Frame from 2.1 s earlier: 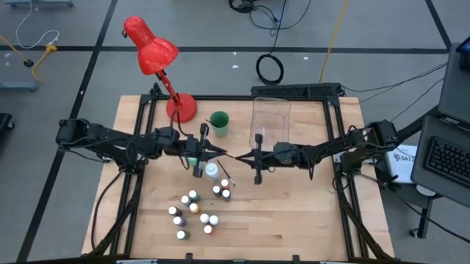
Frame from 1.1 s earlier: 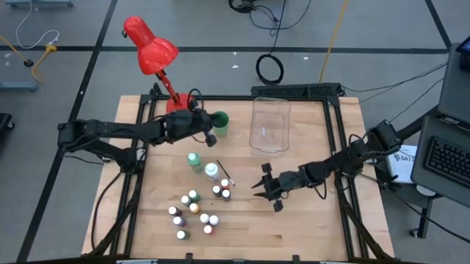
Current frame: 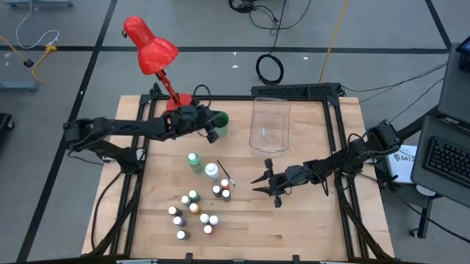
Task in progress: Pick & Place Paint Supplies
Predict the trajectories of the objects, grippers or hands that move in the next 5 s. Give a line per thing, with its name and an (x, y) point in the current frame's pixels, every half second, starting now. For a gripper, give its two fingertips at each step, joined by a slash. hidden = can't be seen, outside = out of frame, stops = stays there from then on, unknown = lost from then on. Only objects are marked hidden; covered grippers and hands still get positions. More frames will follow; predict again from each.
brown paintbrush with silver ferrule: (226, 173) (226, 173) (226, 173) (226, 173) (226, 173) (228, 169) (229, 166) (242, 166) (245, 168) (243, 169) (239, 172)
robot's left gripper: (219, 112)/(222, 117) (196, 131)/(196, 131) (192, 134)/(192, 135) stops
robot's right gripper: (252, 188)/(250, 183) (252, 187)/(251, 181) (236, 187)/(236, 181) (234, 184)/(235, 178) (232, 187)/(233, 181) (233, 185)/(234, 179) (241, 178)/(241, 177) (245, 184)/(245, 184) (247, 186)/(247, 185) (248, 184)/(252, 174) (252, 181)/(254, 176)

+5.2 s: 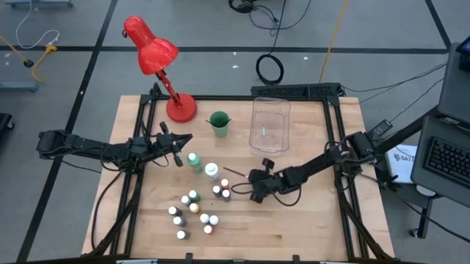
brown paintbrush with silver ferrule: (238, 173) (239, 173) (255, 171) (264, 163) (267, 158) (267, 158) (266, 159) (265, 161) (266, 170) (265, 172) (262, 172)
robot's right gripper: (254, 180)/(254, 179) (253, 177)/(253, 177) (260, 171)/(260, 171) (277, 179)/(277, 179) (287, 166)/(290, 161) (282, 165)/(284, 160) (279, 162)/(281, 157) (281, 166)/(282, 165) (287, 176)/(287, 176) (286, 172)/(286, 172) (280, 167)/(280, 167)

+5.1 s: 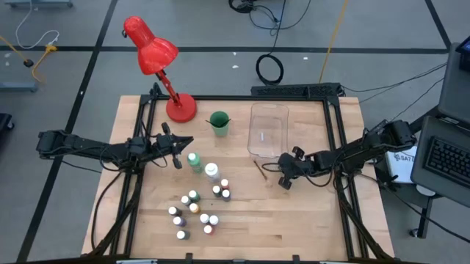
brown paintbrush with silver ferrule: (261, 172) (261, 178) (261, 178) (261, 178) (262, 176) (263, 176) (258, 183) (256, 204) (258, 217) (258, 217) hidden
robot's left gripper: (193, 137)/(194, 139) (193, 138)/(194, 139) (193, 138)/(194, 139) (193, 137)/(194, 139) (193, 137)/(194, 139) (193, 137)/(194, 139) (193, 137)/(194, 139) (195, 143)/(195, 144) (199, 152)/(199, 154) stops
robot's right gripper: (280, 167)/(280, 167) (281, 177)/(281, 177) (264, 189)/(264, 189) (263, 190)/(265, 186) (264, 189)/(269, 181) (269, 188)/(271, 185) (268, 190)/(268, 190) (266, 188)/(266, 188) (266, 192)/(266, 192) (264, 213)/(262, 210) (264, 212)/(258, 209)

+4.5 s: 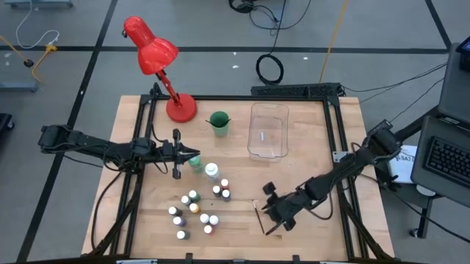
brown paintbrush with silver ferrule: (258, 217) hidden hidden hidden (253, 220) (248, 225) (243, 225) (247, 219) (251, 214) (249, 193) (252, 172)
robot's left gripper: (200, 152)/(200, 154) (200, 152)/(200, 154) (200, 152)/(200, 154) (200, 152)/(200, 154) (200, 152)/(200, 154) (200, 152)/(200, 154) (200, 152)/(200, 154) (200, 152)/(200, 154) (200, 152)/(200, 154) (200, 152)/(200, 154) (216, 151)/(216, 156)
robot's right gripper: (264, 213)/(262, 210) (264, 212)/(258, 209) (260, 215)/(253, 214) (258, 218)/(252, 217) (253, 220)/(248, 220) (260, 220)/(256, 219) (260, 215)/(260, 214) (258, 212)/(258, 212) (256, 210)/(256, 210) (246, 197)/(246, 197) (251, 167)/(251, 167)

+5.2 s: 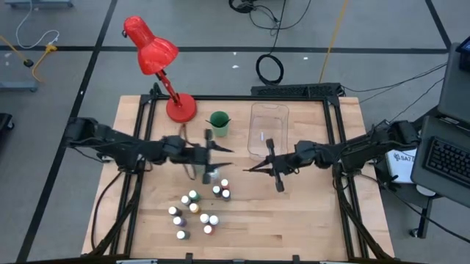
clear plastic container: (268, 132) (268, 132) (268, 132) (268, 132) (268, 131) (269, 128) (270, 124) (271, 121) stops
robot's left gripper: (235, 152)/(234, 163) (253, 154)/(251, 171) (237, 163)/(237, 164) (227, 164)/(227, 165) (225, 168)/(224, 169) (225, 168)/(224, 169) (224, 170)/(223, 172) stops
robot's right gripper: (250, 169)/(250, 169) (250, 169)/(250, 169) (260, 183)/(260, 183) (248, 183)/(248, 182) (255, 160)/(255, 159) (254, 154)/(254, 154) (262, 172)/(262, 168) (265, 168)/(267, 160) (265, 168)/(266, 162) (267, 177)/(267, 175) (271, 172)/(271, 172)

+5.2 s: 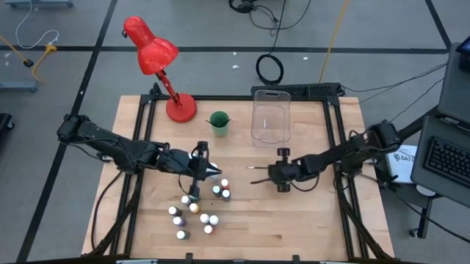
brown paintbrush with silver ferrule: (261, 168) (256, 171) (250, 174) (248, 189) (248, 198) (248, 198) (248, 198) (248, 199) (251, 197) (254, 194) (256, 192)
robot's left gripper: (222, 171)/(222, 172) (231, 178)/(231, 179) (236, 173)/(234, 183) (236, 174)/(234, 187) (233, 174)/(231, 185) (228, 166)/(228, 173) (220, 158)/(219, 160) (218, 157)/(217, 160) (218, 157)/(217, 160) (221, 164)/(220, 167) (227, 166)/(226, 169)
robot's right gripper: (272, 168)/(272, 168) (268, 164)/(268, 164) (262, 171)/(262, 171) (256, 173)/(256, 173) (257, 172)/(257, 172) (260, 206)/(259, 199) (260, 209)/(260, 200) (261, 203)/(262, 197) (265, 196)/(265, 196) (263, 185)/(263, 185) (262, 192)/(262, 192)

